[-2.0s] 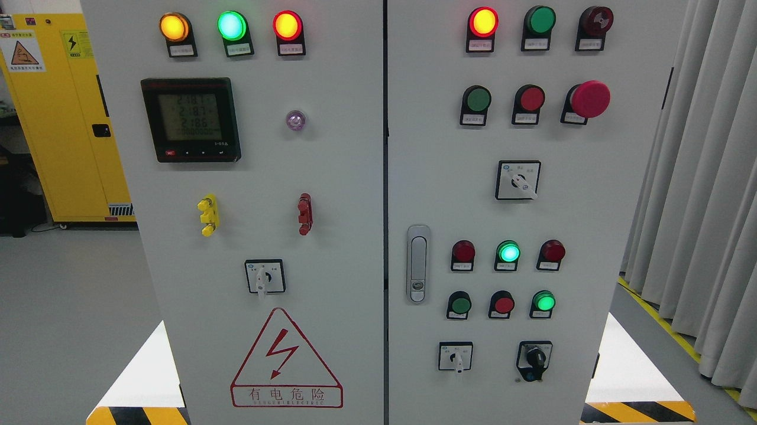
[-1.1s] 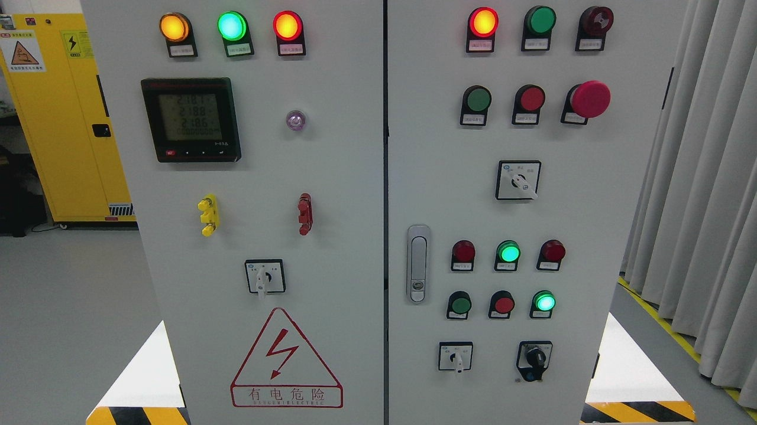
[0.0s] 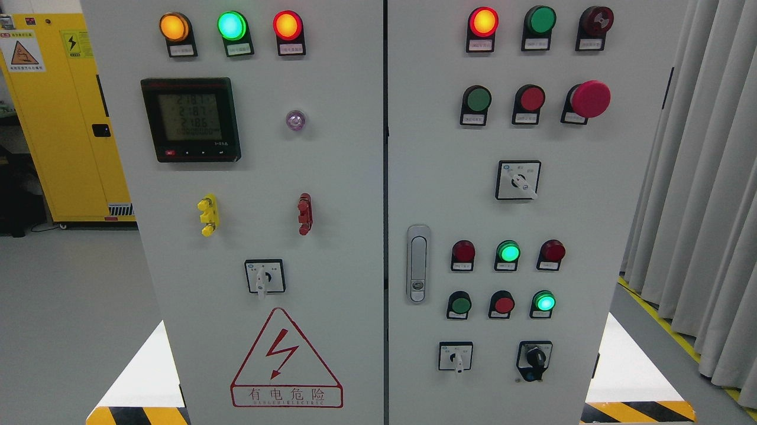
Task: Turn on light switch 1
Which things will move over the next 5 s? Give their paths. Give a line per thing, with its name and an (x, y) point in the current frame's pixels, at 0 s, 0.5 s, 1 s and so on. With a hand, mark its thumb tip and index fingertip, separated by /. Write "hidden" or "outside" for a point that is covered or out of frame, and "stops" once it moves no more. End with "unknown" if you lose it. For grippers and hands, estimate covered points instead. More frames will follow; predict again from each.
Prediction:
grey five-fingered robot hand: outside outside outside outside outside (261, 335)/(247, 342) (262, 320)/(248, 329) (262, 304)/(250, 316) (263, 291)/(251, 304) (267, 287)/(252, 298) (270, 283)/(254, 293)

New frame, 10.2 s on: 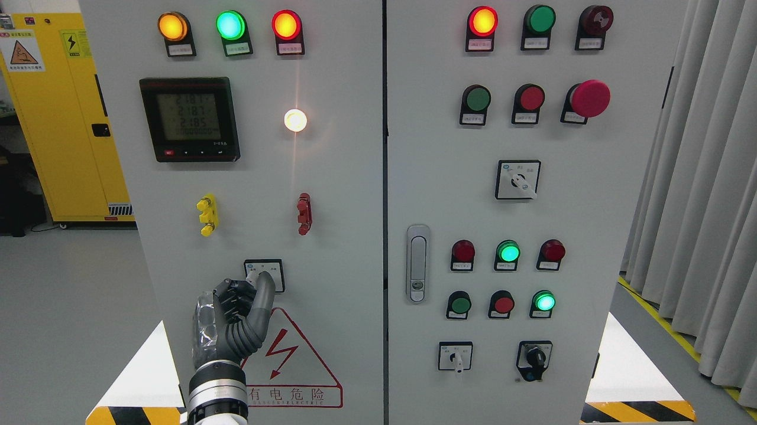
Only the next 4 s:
grey five-fingered robot hand: (263, 274)/(254, 293) (265, 284)/(254, 301) (267, 293)/(254, 308) (270, 303)/(253, 316) outside outside outside outside outside

